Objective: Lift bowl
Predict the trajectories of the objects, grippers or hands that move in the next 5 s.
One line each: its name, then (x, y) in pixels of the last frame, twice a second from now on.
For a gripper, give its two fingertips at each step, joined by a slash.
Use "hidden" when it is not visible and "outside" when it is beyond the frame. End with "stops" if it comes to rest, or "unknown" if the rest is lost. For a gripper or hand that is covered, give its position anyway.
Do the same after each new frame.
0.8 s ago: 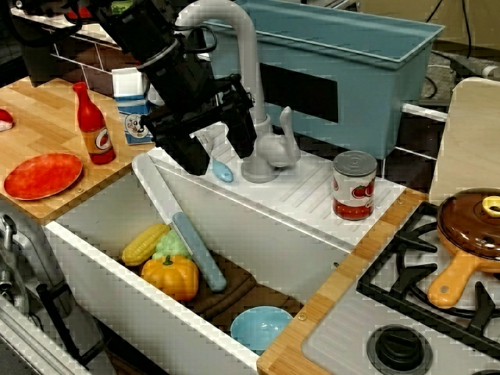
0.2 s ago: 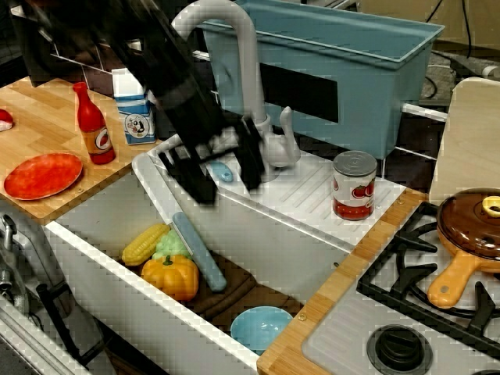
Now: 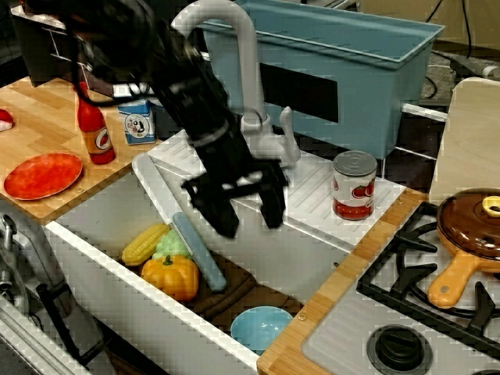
light blue bowl: (262, 332) (262, 332) (262, 332) (262, 332) (262, 332) (262, 332) (262, 332) (262, 332) (262, 331) (248, 318) (234, 304)
black robot gripper: (230, 235)/(275, 225) (230, 259)/(272, 257) (216, 290)/(256, 295) (203, 311)/(242, 317) (204, 319)/(242, 323) (216, 326)/(255, 329) (223, 334)/(261, 337) (226, 339)/(259, 343) (237, 341)/(248, 339) (221, 330)/(231, 327) (205, 319)/(215, 315)

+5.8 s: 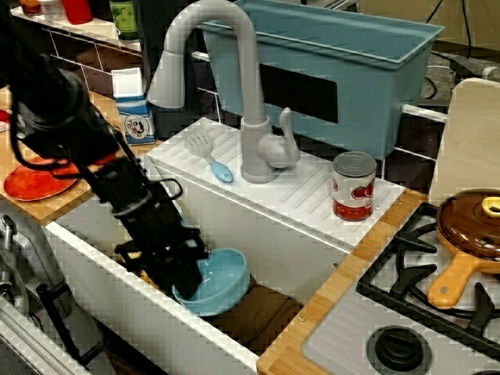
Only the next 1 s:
light blue bowl: (212, 283) (232, 222) (244, 186)
black robot gripper: (179, 301)/(189, 295) (195, 247)/(207, 236) (205, 214)/(218, 200)

